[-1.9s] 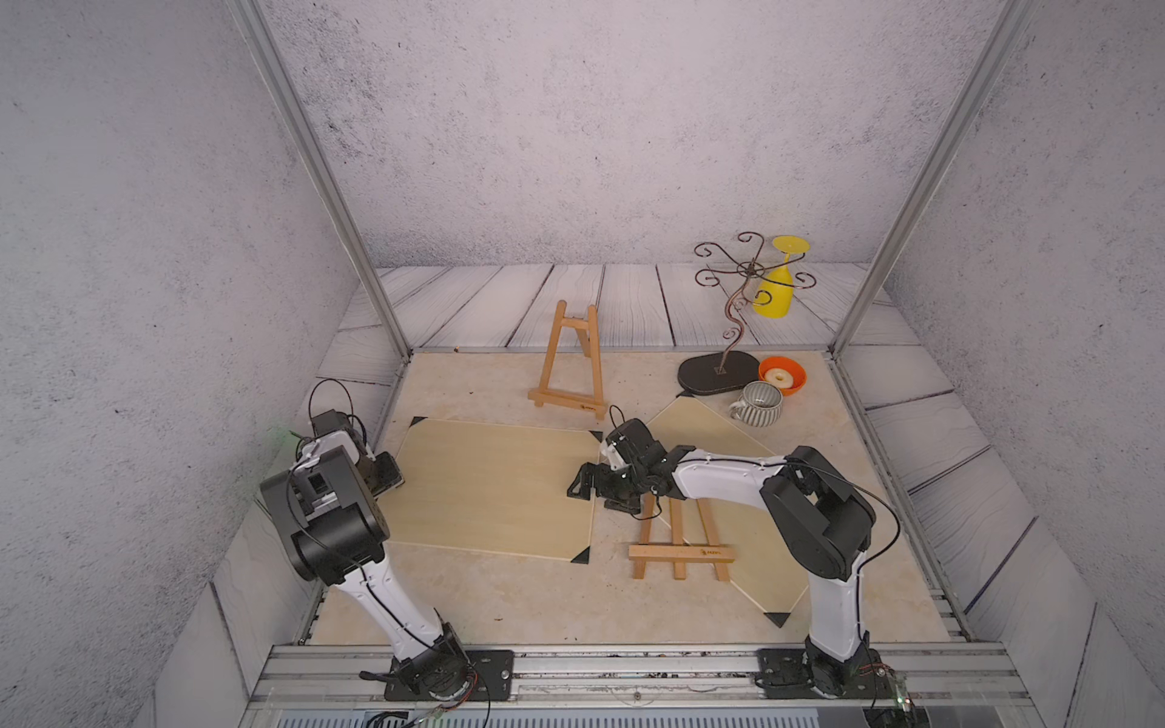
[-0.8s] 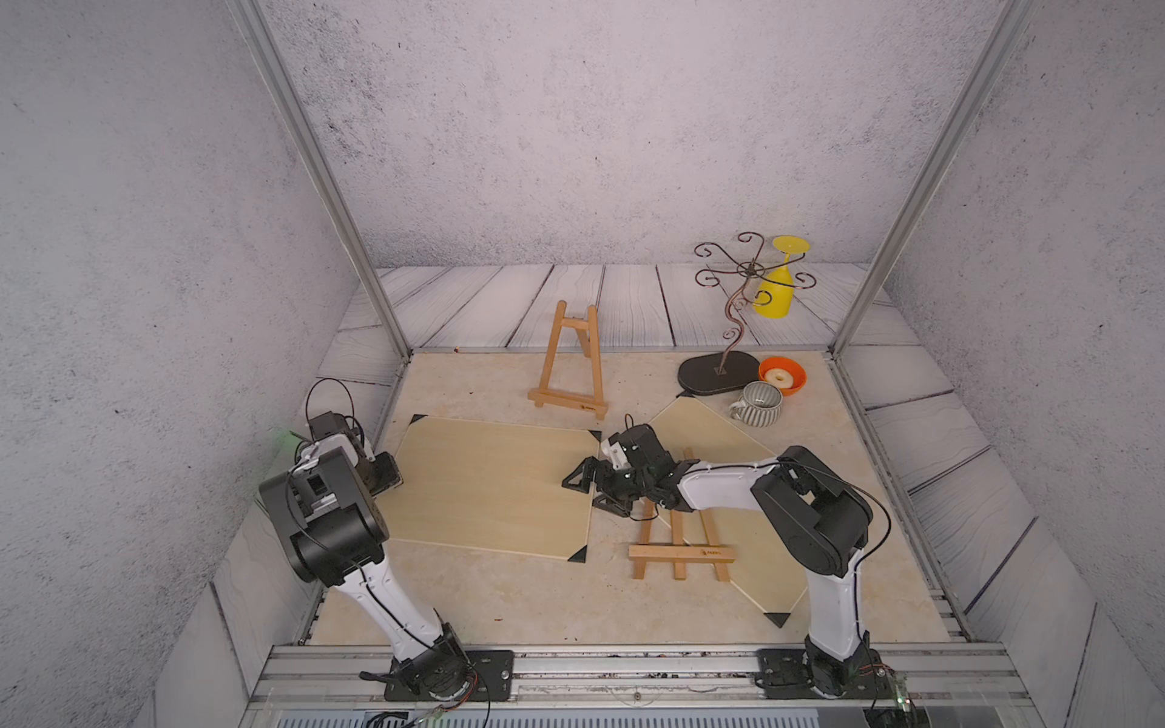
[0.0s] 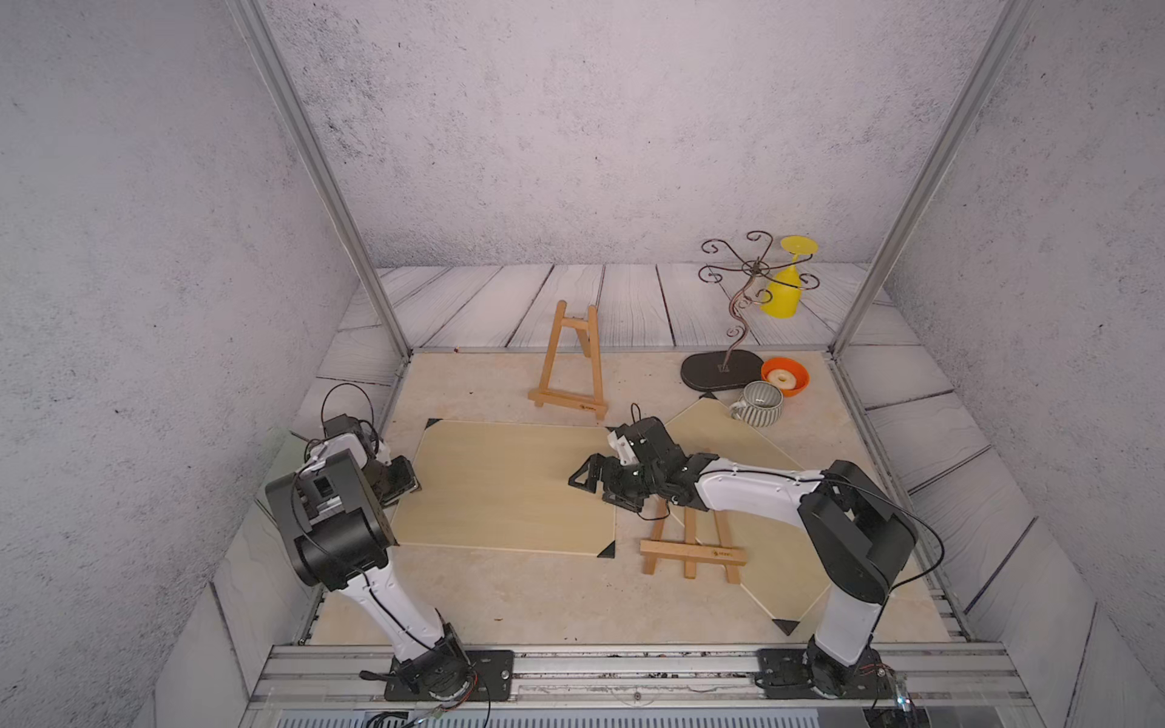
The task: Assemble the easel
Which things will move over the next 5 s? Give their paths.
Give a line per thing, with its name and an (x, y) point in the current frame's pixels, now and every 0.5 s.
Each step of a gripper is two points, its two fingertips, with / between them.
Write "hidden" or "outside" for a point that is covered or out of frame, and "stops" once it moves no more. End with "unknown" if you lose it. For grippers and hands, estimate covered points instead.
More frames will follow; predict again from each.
robot's left gripper: (400, 500)/(422, 488) (400, 501)/(422, 488) (395, 499)/(417, 486) (394, 496)/(415, 484) (416, 497)/(436, 484) (400, 490)/(421, 477) (389, 488)/(410, 476) (397, 487)/(419, 476) (417, 483)/(438, 474) (422, 482)/(445, 472) (395, 472)/(430, 456)
robot's right gripper: (570, 481)/(602, 496) (582, 492)/(619, 504) (572, 488)/(606, 503) (572, 489)/(603, 507) (560, 482)/(588, 499) (580, 489)/(615, 499) (580, 484)/(619, 492) (574, 484)/(611, 494) (576, 479)/(611, 492) (584, 473)/(619, 484) (598, 486)/(637, 490)

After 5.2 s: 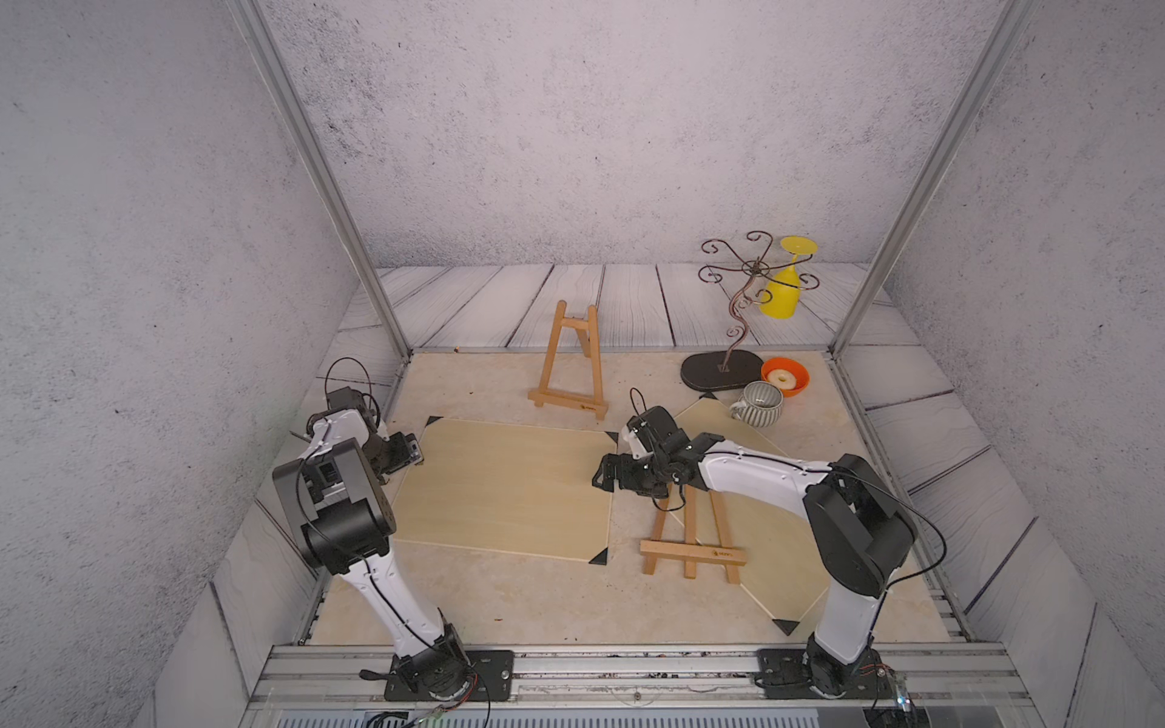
plywood board with black corners: (502, 488) (502, 488) (502, 488) (504, 488) (511, 491) (515, 491) (519, 491) (531, 499) (539, 497) stops
robot's left gripper: (387, 481)/(423, 462) (388, 491)/(423, 472) (403, 490)/(435, 473) (404, 490)/(436, 474) (413, 489)/(444, 473) (414, 489)/(445, 473) (420, 487)/(451, 472) (433, 484)/(463, 471) (442, 484)/(471, 471) stops
robot's right gripper: (594, 482)/(632, 487) (584, 488)/(621, 497) (575, 482)/(610, 495) (578, 477)/(610, 495) (588, 485)/(619, 505) (589, 482)/(619, 503) (594, 482)/(624, 503) (605, 496)/(635, 517) (613, 494)/(647, 513) stops

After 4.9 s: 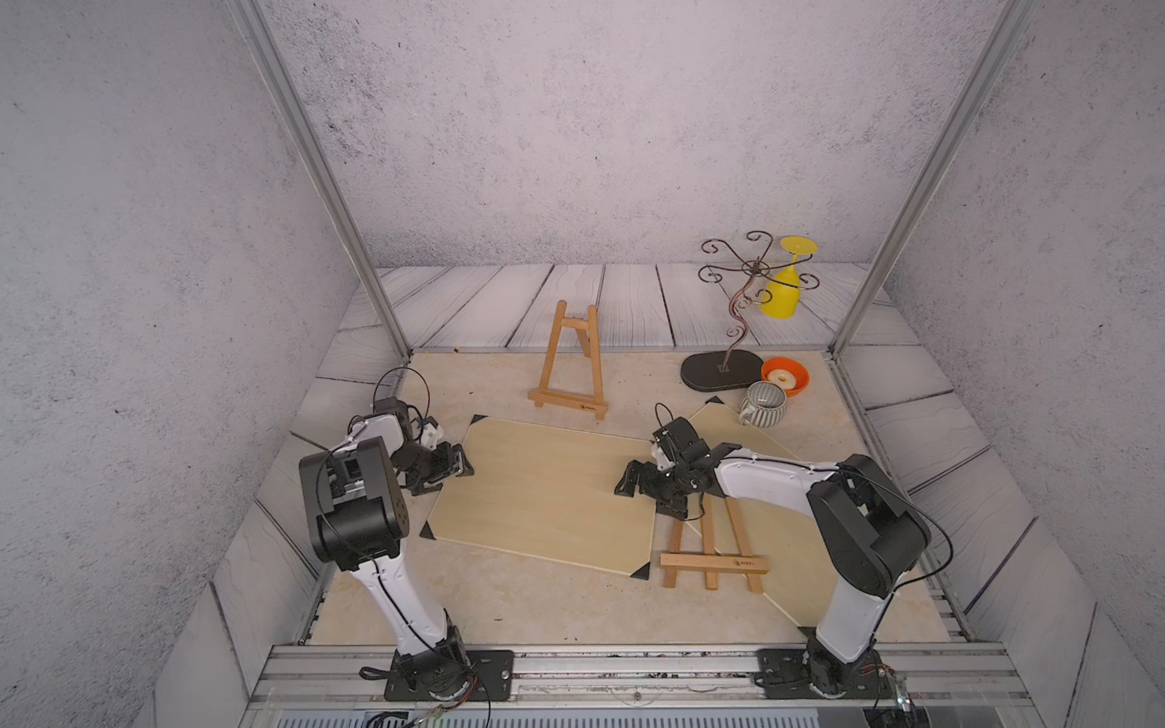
plywood board with black corners: (544, 493) (537, 493) (541, 481) (553, 467) (571, 450) (585, 390) (581, 347) (584, 332) (584, 332) (593, 339) (603, 340)
robot's left gripper: (447, 487)/(476, 474) (441, 485)/(471, 472) (445, 487)/(473, 472) (449, 487)/(476, 471) (429, 449)/(456, 429) (412, 397)/(438, 376) (429, 366)/(452, 349) (440, 343)/(464, 331) (446, 342)/(471, 333) (452, 350)/(477, 340) (458, 341)/(484, 333)
robot's right gripper: (614, 492)/(650, 509) (612, 490)/(640, 510) (606, 480)/(623, 489) (609, 470)/(615, 473) (630, 453)/(635, 454) (640, 402)/(646, 399) (631, 364)/(637, 360) (627, 354)/(633, 349) (637, 361)/(642, 354) (649, 367)/(654, 358) (658, 373)/(667, 361)

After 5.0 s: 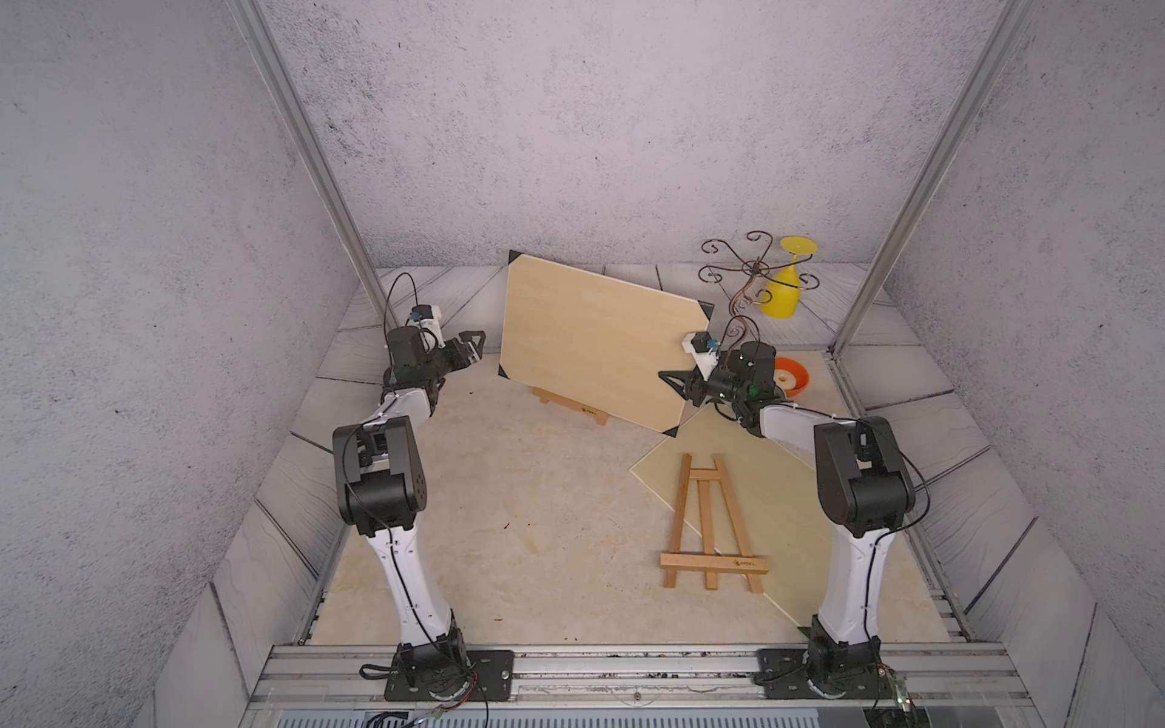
small wooden easel: (710, 530) (710, 530) (710, 530) (710, 530) (710, 530) (710, 530) (710, 530) (708, 528) (684, 491) (670, 481) (668, 480)
robot's left gripper: (458, 341)/(484, 333) (463, 349)/(488, 341) (463, 348)/(488, 340) (460, 346)/(485, 338) (498, 392)/(530, 379) (524, 445)/(561, 439) (527, 453)/(563, 447) (526, 458)/(563, 451) (590, 475)/(620, 484) (631, 478)/(655, 489) (583, 466)/(610, 476)
robot's right gripper: (658, 373)/(667, 361) (658, 368)/(665, 356) (660, 385)/(681, 357) (679, 393)/(706, 366) (725, 418)/(769, 427) (723, 517)/(765, 517) (726, 521)/(747, 521) (730, 521)/(739, 520) (706, 482)/(715, 480) (687, 469)/(696, 466) (689, 466)/(697, 462)

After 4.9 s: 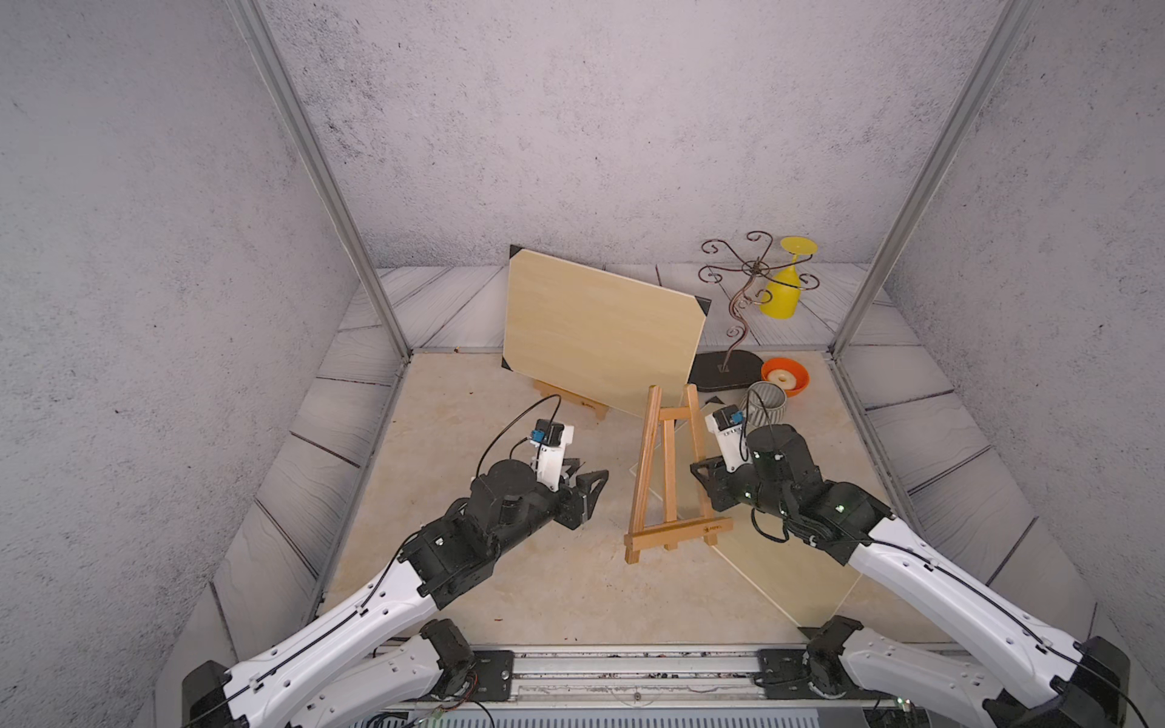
small wooden easel: (670, 479) (661, 488) (661, 484) (662, 486) (659, 491) (649, 476) (619, 454) (577, 435) stops
robot's left gripper: (580, 462)/(607, 473) (610, 468)/(638, 481) (627, 473)/(653, 491) (637, 473)/(663, 494) (594, 459)/(626, 475) (568, 438)/(600, 448) (511, 459)/(553, 461) (494, 467)/(542, 464) (493, 468)/(541, 464) (494, 464)/(543, 462) (549, 464)/(594, 474)
robot's right gripper: (692, 467)/(701, 464) (676, 471)/(683, 466) (672, 468)/(679, 464) (666, 469)/(672, 464) (672, 476)/(678, 471) (668, 465)/(674, 461) (647, 443)/(656, 441) (597, 430)/(606, 427) (585, 433)/(597, 429) (589, 456)/(621, 447) (668, 488)/(712, 492)

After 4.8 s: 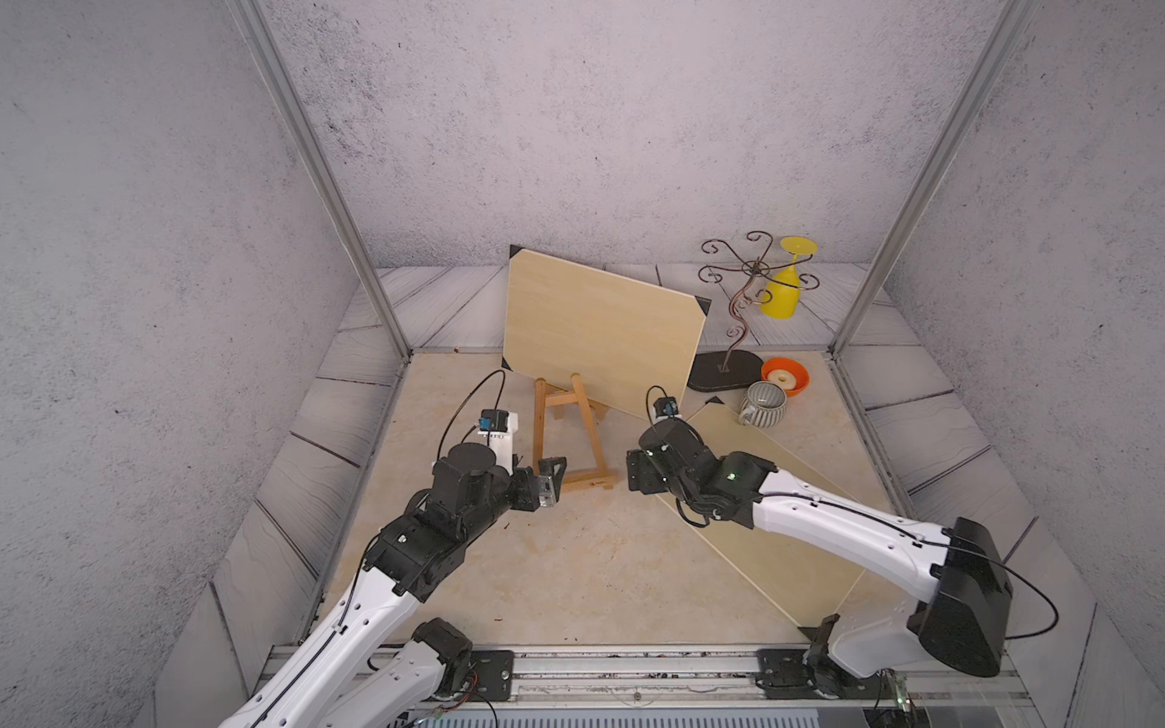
robot's left gripper: (518, 458)/(564, 461) (591, 472)/(633, 490) (604, 468)/(645, 487) (631, 467)/(671, 486) (653, 459)/(693, 475) (641, 463)/(679, 476) (644, 466)/(681, 479) (650, 497)/(686, 511) (644, 509)/(682, 520) (625, 485)/(665, 490) (621, 471)/(661, 476)
robot's right gripper: (630, 458)/(671, 454) (689, 532)/(734, 545) (697, 553)/(742, 577) (750, 534)/(795, 568) (821, 509)/(859, 555) (844, 523)/(875, 573) (852, 531)/(880, 582) (860, 532)/(886, 581) stops

